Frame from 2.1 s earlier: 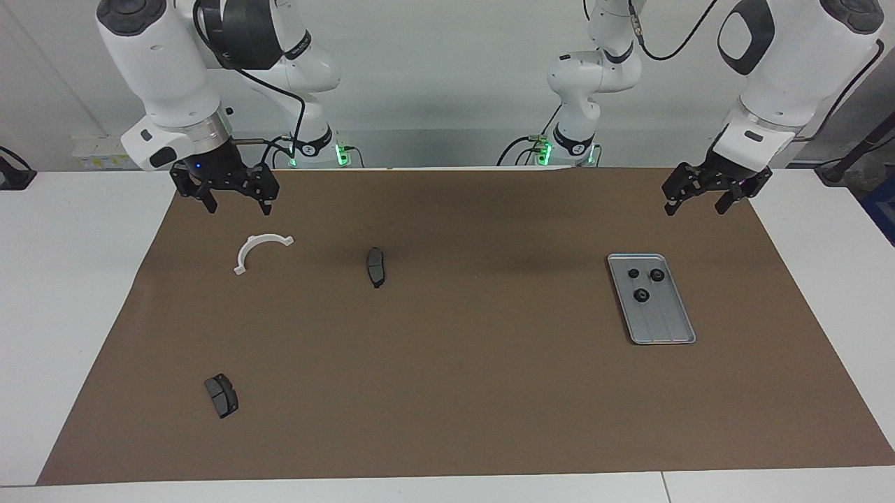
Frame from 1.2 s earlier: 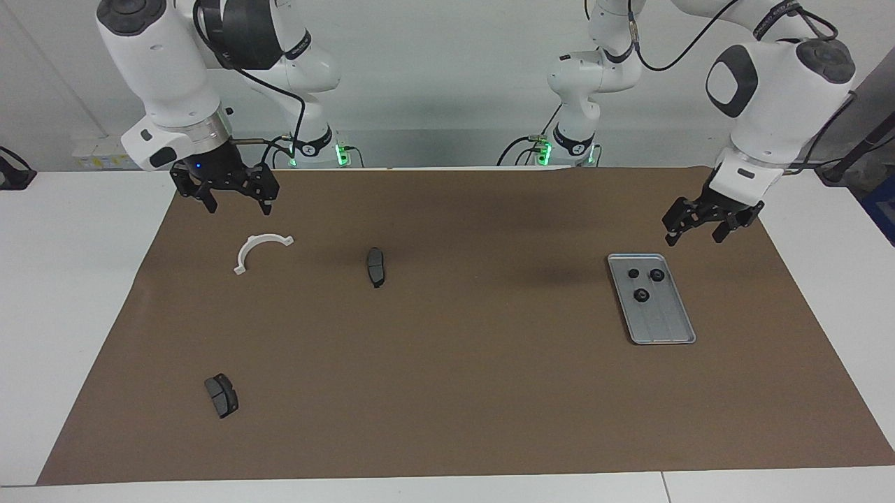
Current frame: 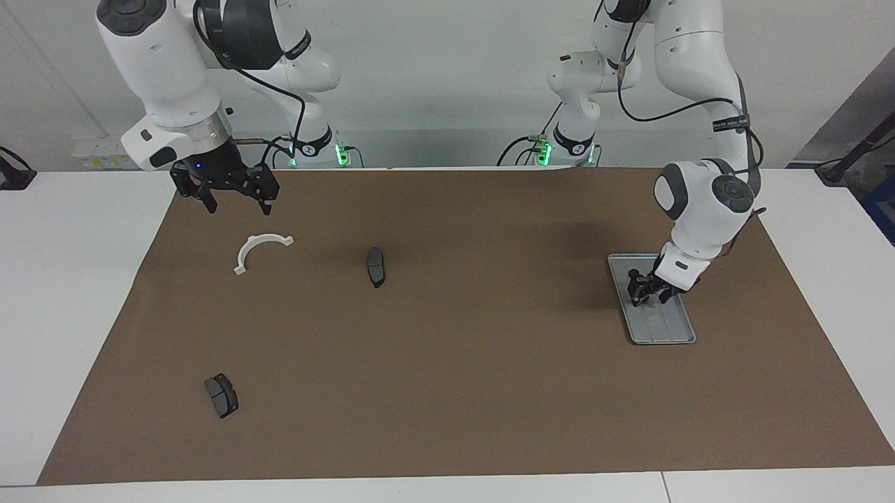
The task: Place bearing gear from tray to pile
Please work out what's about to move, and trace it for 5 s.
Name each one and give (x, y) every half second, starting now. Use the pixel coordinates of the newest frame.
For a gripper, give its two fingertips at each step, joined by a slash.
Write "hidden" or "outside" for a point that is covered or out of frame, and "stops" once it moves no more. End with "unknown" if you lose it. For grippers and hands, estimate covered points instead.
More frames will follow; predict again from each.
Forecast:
black bearing gear: (640, 295) (640, 295) (640, 295) (640, 296) (609, 296) (541, 292) (485, 288) (471, 284) stops
robot's left gripper: (637, 305)/(663, 302) (635, 303)/(654, 301) (636, 302)/(651, 300) (639, 303)/(651, 302) (615, 307)/(628, 304) (538, 298)/(551, 295) (480, 294)/(492, 292) (463, 290)/(480, 288) (476, 295)/(501, 291) (573, 305)/(594, 301) (621, 300)/(641, 296)
robot's right gripper: (215, 209)/(265, 211) (215, 209)/(265, 211) (215, 209)/(265, 211) (215, 209)/(265, 211) (215, 209)/(265, 211) (218, 212)/(268, 213) (237, 217)/(288, 218) (298, 235)/(346, 234) (369, 254)/(413, 254) (415, 266)/(456, 265) (440, 274)/(478, 273)

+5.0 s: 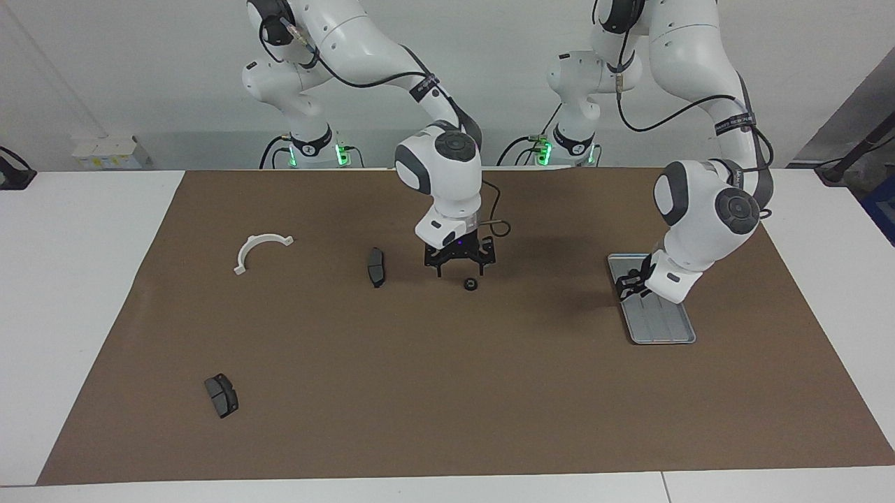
black bearing gear: (470, 284) (470, 284) (470, 284) (470, 284) (461, 291) (407, 298) (334, 300) (272, 305) (246, 313) stops
small black bearing gear: (633, 272) (633, 272) (633, 272) (633, 272) (633, 272) (638, 277) (584, 280) (521, 288) (483, 290) (473, 291) (473, 292)
robot's left gripper: (624, 298)/(643, 295) (634, 287)/(655, 283) (624, 280)/(645, 277) (624, 277)/(640, 275) (626, 274)/(635, 273) (634, 278)/(643, 276) (585, 282)/(594, 280) (518, 290)/(527, 288) (475, 293)/(485, 292) (461, 288)/(479, 286) (490, 296)/(508, 293)
robot's right gripper: (441, 275)/(480, 274) (452, 283)/(488, 280) (457, 287)/(488, 284) (462, 290)/(482, 288) (461, 296)/(474, 295) (401, 305)/(416, 306) (327, 302)/(341, 304) (262, 309)/(276, 310) (242, 320)/(256, 321) (228, 319)/(245, 321) (219, 317)/(260, 319)

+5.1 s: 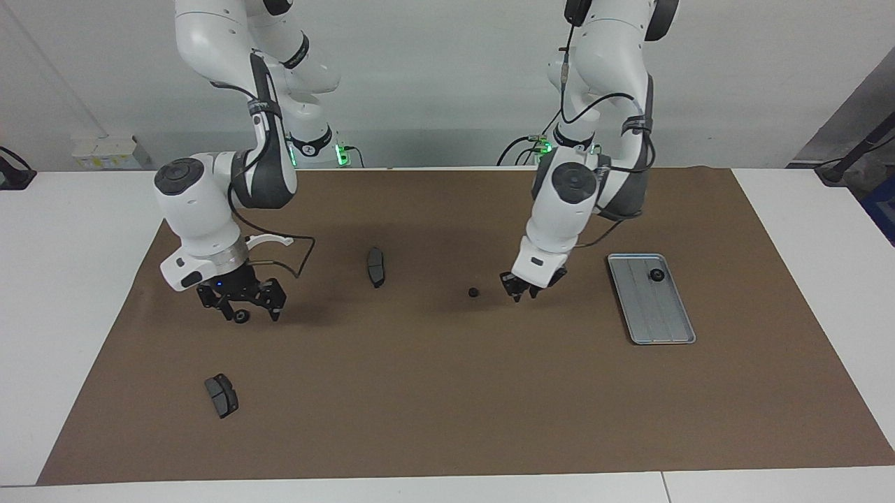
small black bearing gear: (473, 292) (473, 292) (473, 292) (473, 292) (473, 292) (474, 293) (475, 293) (439, 293) (365, 291) (303, 290) (271, 286)
black bearing gear: (657, 274) hidden hidden (657, 274) (657, 274) (657, 274) (657, 274) (657, 274) (651, 278) (601, 283) (519, 280)
robot's left gripper: (515, 300)/(530, 296) (605, 294)/(621, 291) (658, 289)/(674, 287) (666, 285)/(684, 283) (653, 285)/(672, 284) (655, 283)/(674, 283) (650, 280)/(670, 282) (647, 277)/(666, 278) (659, 279)/(673, 280) (597, 287)/(610, 286) (512, 284)/(525, 283)
robot's right gripper: (231, 317)/(273, 318) (314, 308)/(356, 310) (386, 298)/(427, 299) (444, 297)/(483, 298) (458, 298)/(495, 298) (464, 298)/(490, 297) (474, 297)/(483, 297) (440, 302)/(449, 303) (351, 293)/(360, 294) (299, 292)/(307, 294) (264, 287)/(272, 289)

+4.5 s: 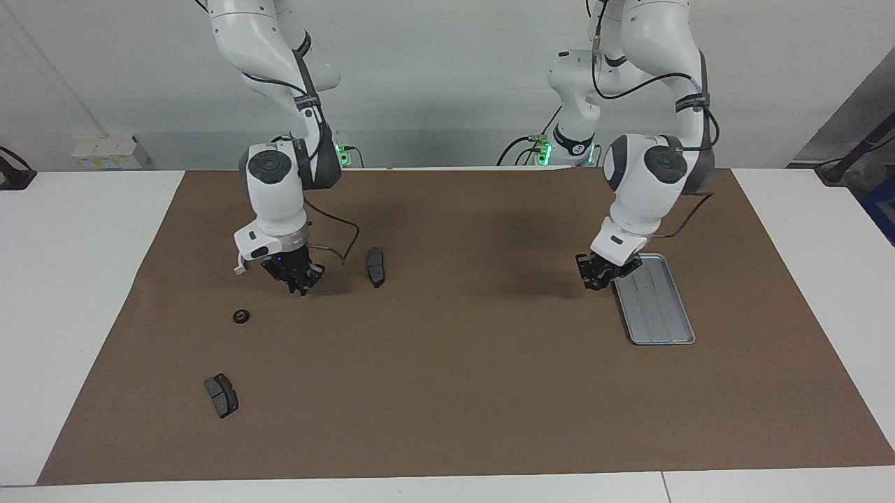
small black bearing gear: (298, 291) (269, 285) stops
black bearing gear: (593, 284) (512, 279) (497, 283) (489, 285) stops
robot's left gripper: (588, 287)/(602, 286) (506, 285)/(519, 284) (478, 283)/(500, 283) (502, 283)/(534, 281) (599, 271)/(633, 270) (629, 240)/(664, 237) (638, 182)/(678, 178) (635, 197)/(678, 193) (637, 197)/(680, 194) (639, 197)/(683, 194) (660, 198)/(705, 194)
robot's right gripper: (294, 292)/(303, 294) (264, 286)/(272, 288) (256, 278)/(288, 286) (289, 277)/(329, 281) (362, 278)/(404, 279) (428, 273)/(469, 273) (468, 278)/(506, 280) (476, 284)/(511, 285) (478, 290)/(505, 290) (479, 291)/(501, 291) (482, 294)/(496, 294)

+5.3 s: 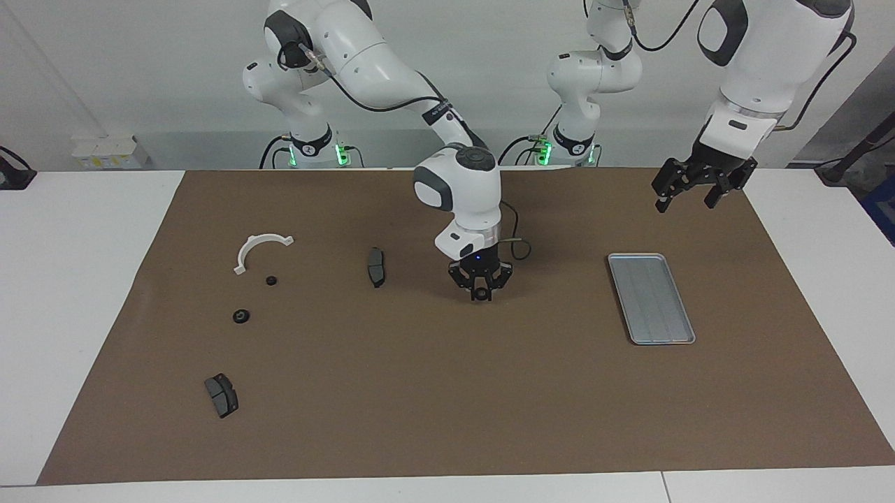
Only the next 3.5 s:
black bearing gear: (481, 293) (409, 291) (326, 289) (302, 299) (292, 303) stops
robot's right gripper: (474, 299)/(488, 300) (400, 295)/(414, 297) (320, 294)/(334, 296) (283, 304)/(300, 305) (257, 299)/(298, 302) (219, 242)/(267, 248) (216, 218)/(265, 224) (220, 214)/(269, 218)

